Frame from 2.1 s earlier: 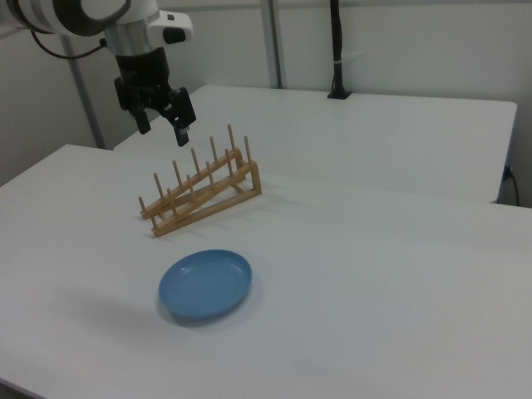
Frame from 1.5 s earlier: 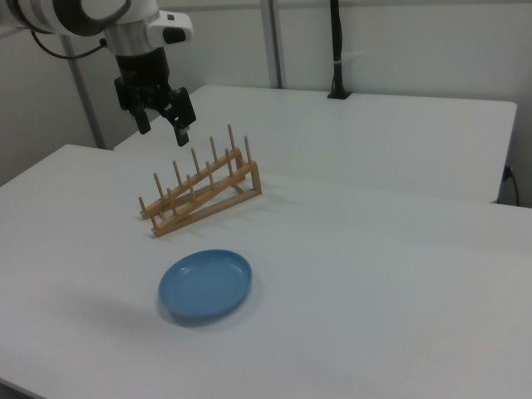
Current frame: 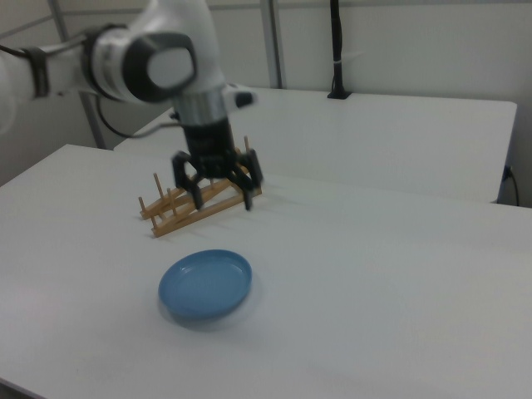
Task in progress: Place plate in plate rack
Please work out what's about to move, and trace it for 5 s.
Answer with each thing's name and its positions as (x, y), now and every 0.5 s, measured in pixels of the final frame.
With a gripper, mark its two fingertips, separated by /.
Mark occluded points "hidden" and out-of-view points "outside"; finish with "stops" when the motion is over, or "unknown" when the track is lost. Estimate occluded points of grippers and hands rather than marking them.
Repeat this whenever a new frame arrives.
blue plate: (205, 284) (205, 284) (206, 282) (208, 273) (215, 257) (219, 225) (215, 177) (210, 129) (196, 124) (180, 128) (166, 133)
gripper: (248, 208)/(203, 208) (281, 255)/(240, 253) (275, 279)/(242, 272) (260, 282)/(242, 277) (254, 271)/(252, 270) (266, 203)/(264, 203) (278, 112)/(277, 112) (226, 78)/(225, 79) (177, 85)/(176, 87) (161, 94)/(160, 96) (157, 91)/(157, 93)

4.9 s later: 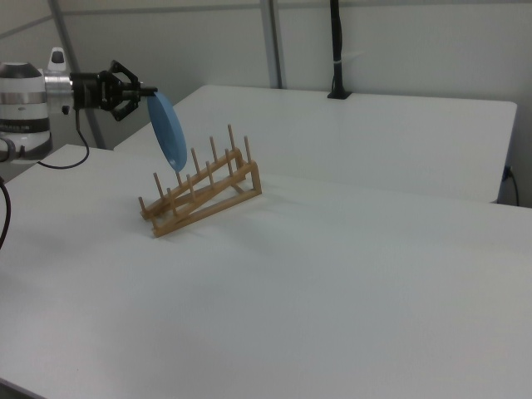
blue plate: (166, 131) (167, 143) (167, 154) (164, 160) (162, 164) (164, 161) (167, 160) (171, 167) (174, 172) stops
gripper: (157, 90)/(157, 92) (157, 105)/(157, 107) (158, 115)/(158, 117) (156, 109)/(155, 125) (152, 98)/(150, 132) (153, 88)/(153, 122) (160, 95)/(162, 129) (159, 107)/(159, 140) (130, 103)/(121, 125) (89, 122)/(69, 120) (104, 131)/(92, 109)

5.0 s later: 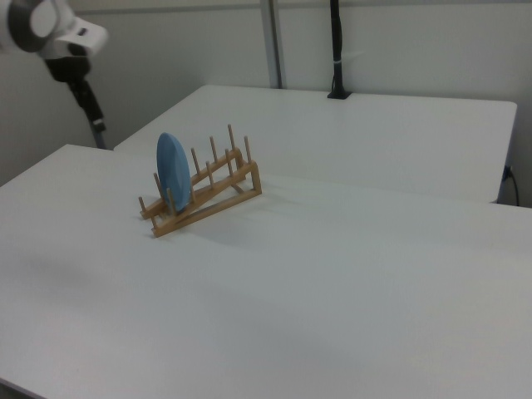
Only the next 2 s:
gripper: (103, 130)/(90, 109) (152, 143)/(134, 122) (205, 144)/(170, 126) (206, 144)/(168, 133) (207, 144)/(169, 134)

